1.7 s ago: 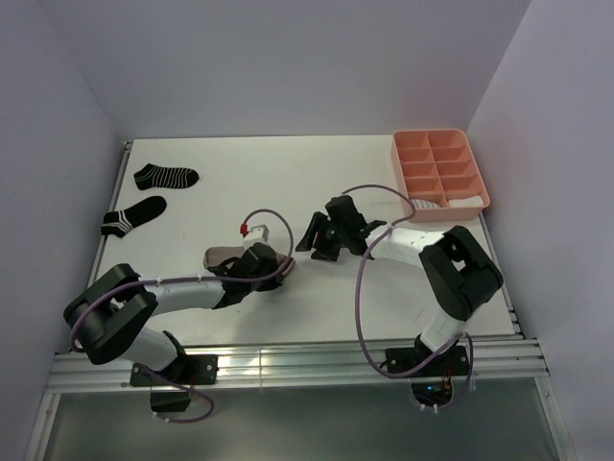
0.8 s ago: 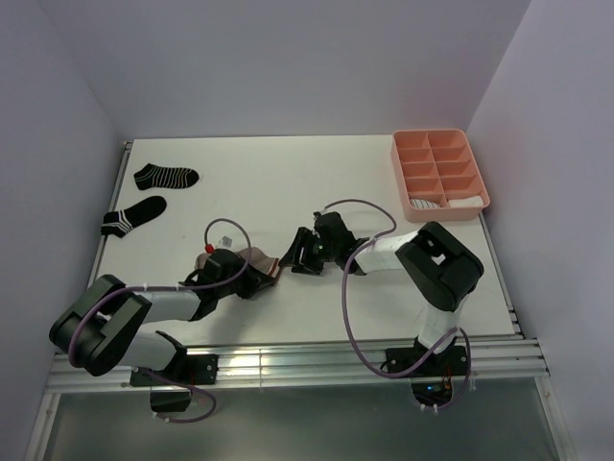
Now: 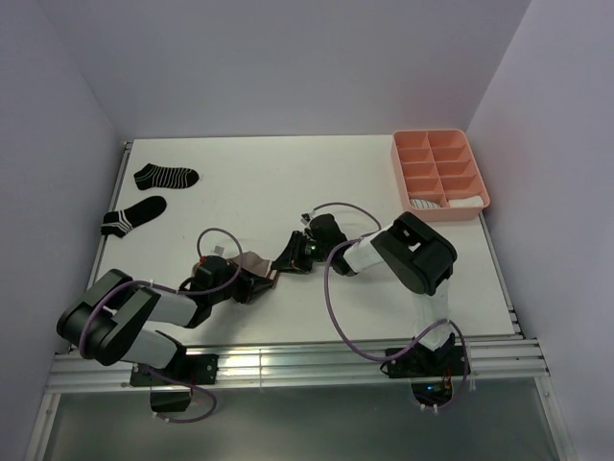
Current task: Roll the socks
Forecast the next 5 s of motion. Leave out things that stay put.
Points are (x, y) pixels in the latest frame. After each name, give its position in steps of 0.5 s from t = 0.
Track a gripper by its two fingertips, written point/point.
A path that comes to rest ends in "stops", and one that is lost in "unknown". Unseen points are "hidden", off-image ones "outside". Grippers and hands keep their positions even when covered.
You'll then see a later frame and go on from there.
brown sock with striped cuff: (237, 267) (242, 264) (254, 258) (267, 252) (272, 250) (271, 251) (271, 252) (270, 254) (267, 255) (261, 258) (245, 266)
robot's left gripper: (271, 283)/(271, 283) (268, 281)/(274, 273) (248, 275)/(256, 268) (247, 261)/(255, 255) (245, 257)/(254, 252) (286, 255)/(301, 257) (310, 257)/(326, 262) (305, 257)/(319, 261) (300, 259)/(310, 262) (296, 266)/(298, 266) (278, 272)/(280, 271)
robot's right gripper: (272, 267)/(274, 269) (277, 264)/(278, 265) (292, 254)/(293, 254) (310, 251)/(312, 251) (312, 251)/(313, 250) (311, 251)/(313, 251) (310, 252)/(311, 252) (307, 255)/(308, 255) (305, 256)/(306, 256) (300, 259)/(301, 260) (297, 232)/(312, 238)

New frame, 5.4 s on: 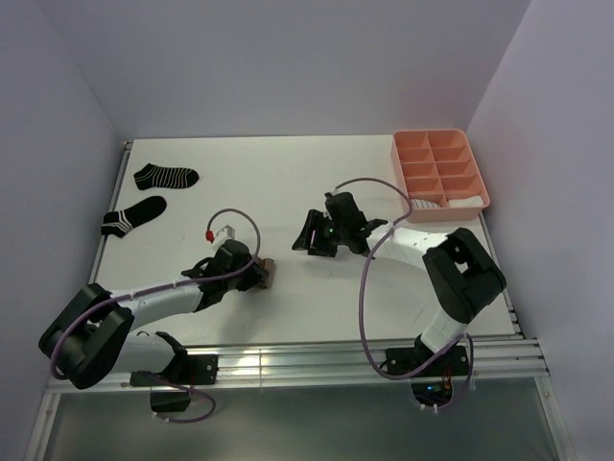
brown sock with striped cuff: (239, 275) (235, 279) (235, 280) (236, 280) (246, 270) (270, 261) (283, 258) (286, 254) (286, 254) (285, 255) (281, 258)
robot's left gripper: (264, 274)/(265, 273) (255, 276)/(256, 274) (254, 277)/(255, 276) (254, 278)/(254, 277) (262, 270)/(263, 268) (269, 251)/(277, 246) (253, 259)/(260, 255) (258, 246)/(264, 242) (267, 243)/(278, 242) (302, 256)/(319, 259) (303, 261)/(319, 264)
robot's right gripper: (293, 247)/(307, 252) (273, 266)/(287, 270) (259, 266)/(271, 269) (252, 268)/(258, 270) (266, 262)/(266, 262) (302, 251)/(302, 251) (312, 250)/(313, 250) (318, 249)/(319, 249) (317, 249)/(318, 249) (315, 251)/(316, 251) (310, 256)/(310, 256)

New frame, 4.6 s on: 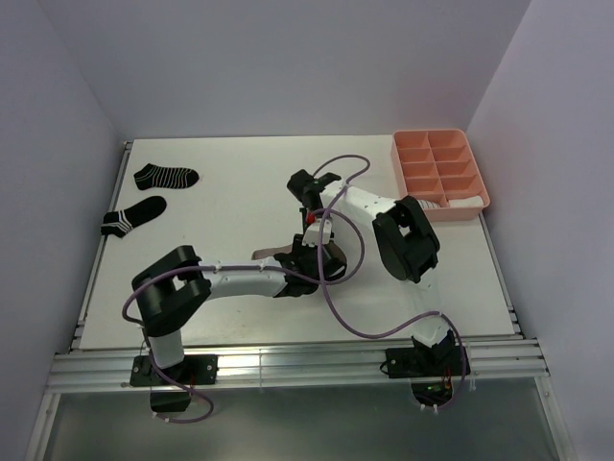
brown sock with striped cuff: (285, 255) (279, 259) (273, 263) (255, 274) (240, 284) (234, 289) (240, 284) (258, 271) (270, 258) (282, 252) (286, 252)
robot's left gripper: (304, 256)/(320, 259) (303, 263)/(317, 265) (299, 268)/(305, 268) (267, 277)/(272, 276) (252, 286)/(255, 283) (248, 290)/(251, 286) (249, 289)/(251, 286) (244, 283)/(252, 275) (245, 262)/(248, 260) (246, 257)/(249, 256) (251, 254)/(255, 251)
robot's right gripper: (314, 252)/(315, 252) (309, 257)/(310, 257) (304, 259)/(305, 259) (294, 243)/(308, 248) (269, 258)/(281, 262) (250, 275)/(262, 278) (250, 280)/(250, 280) (278, 261)/(278, 261) (293, 254)/(293, 254) (307, 245)/(307, 245) (313, 243)/(313, 243)

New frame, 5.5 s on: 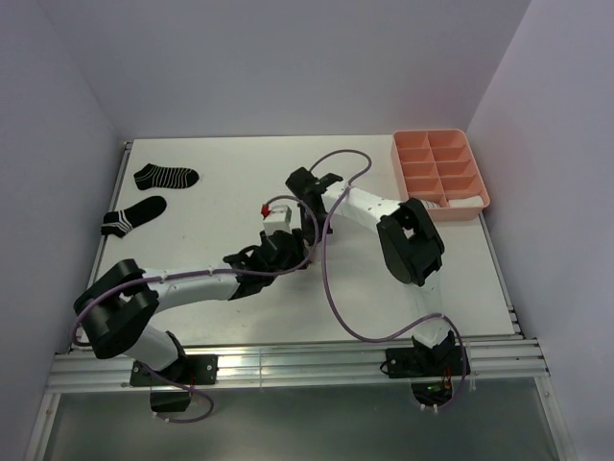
brown sock with striped cuff: (286, 252) (286, 252) (284, 254) (275, 259) (261, 267) (251, 277) (246, 282) (246, 285) (251, 283) (273, 264) (289, 255)
robot's left gripper: (289, 252)/(307, 251) (303, 254)/(322, 258) (304, 255)/(310, 256) (297, 262)/(297, 262) (277, 272)/(277, 272) (256, 279)/(256, 279) (255, 280)/(255, 280) (254, 282)/(254, 282) (257, 279)/(260, 276) (253, 273)/(257, 270) (257, 261)/(263, 259)
robot's right gripper: (313, 244)/(313, 244) (311, 246)/(311, 246) (309, 249)/(309, 249) (301, 254)/(301, 254) (295, 235)/(307, 239) (285, 251)/(297, 255) (264, 270)/(276, 272) (251, 270)/(259, 272) (262, 268)/(262, 268) (288, 247)/(290, 247) (304, 240)/(307, 240)

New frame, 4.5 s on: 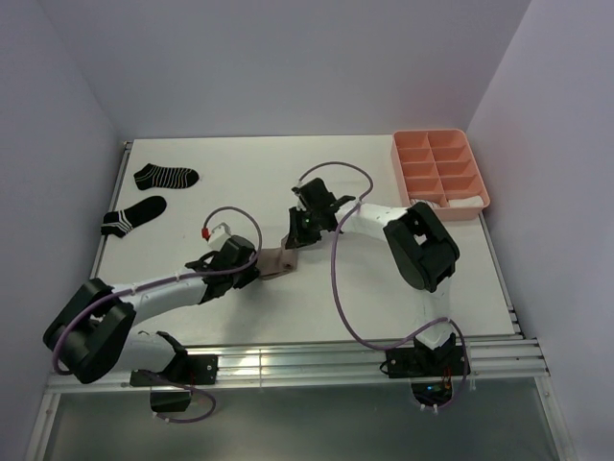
brown sock with striped cuff: (274, 262) (291, 255) hidden (289, 256) (288, 262) (287, 266) (289, 265) stops
robot's left gripper: (253, 273)/(257, 271) (257, 261)/(263, 258) (290, 250)/(304, 248) (295, 255)/(311, 255) (271, 267)/(288, 265) (269, 264)/(273, 263) (271, 259)/(274, 258) (273, 257)/(276, 256) (274, 256)/(277, 255) (265, 255)/(280, 249) (276, 275)/(300, 274)
robot's right gripper: (289, 247)/(291, 247) (304, 240)/(307, 240) (303, 242)/(305, 241) (302, 245)/(304, 244) (297, 250)/(299, 250) (296, 253)/(298, 253) (303, 258)/(305, 258) (304, 247)/(305, 248) (309, 259)/(311, 259) stops

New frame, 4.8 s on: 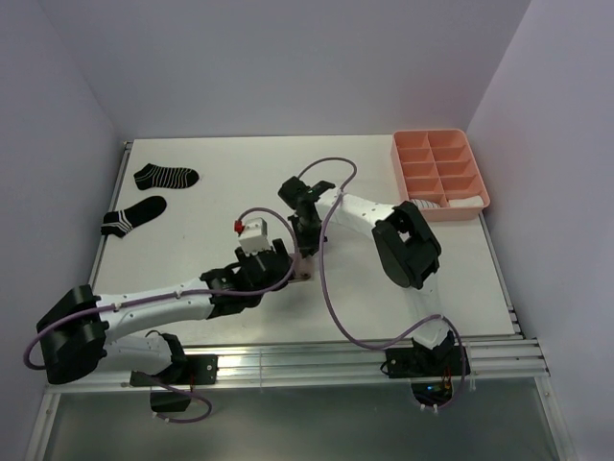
brown sock with striped cuff: (295, 266) (290, 265) (287, 265) (284, 267) (270, 272) (254, 278) (250, 281) (249, 284) (255, 280) (279, 266) (301, 253)
robot's left gripper: (268, 264)/(291, 260) (290, 272)/(315, 274) (295, 269)/(315, 271) (301, 268)/(306, 268) (276, 278)/(281, 277) (254, 286)/(258, 284) (252, 288)/(256, 285) (251, 290)/(254, 287) (251, 291)/(255, 287) (280, 268)/(288, 263) (271, 261)/(278, 258)
robot's right gripper: (306, 257)/(308, 257) (305, 258)/(308, 257) (304, 259)/(307, 258) (302, 260)/(305, 259) (282, 250)/(298, 252) (277, 249)/(292, 253) (257, 277)/(271, 281) (248, 276)/(258, 280) (255, 278)/(255, 278) (294, 256)/(294, 256) (312, 245)/(312, 245)

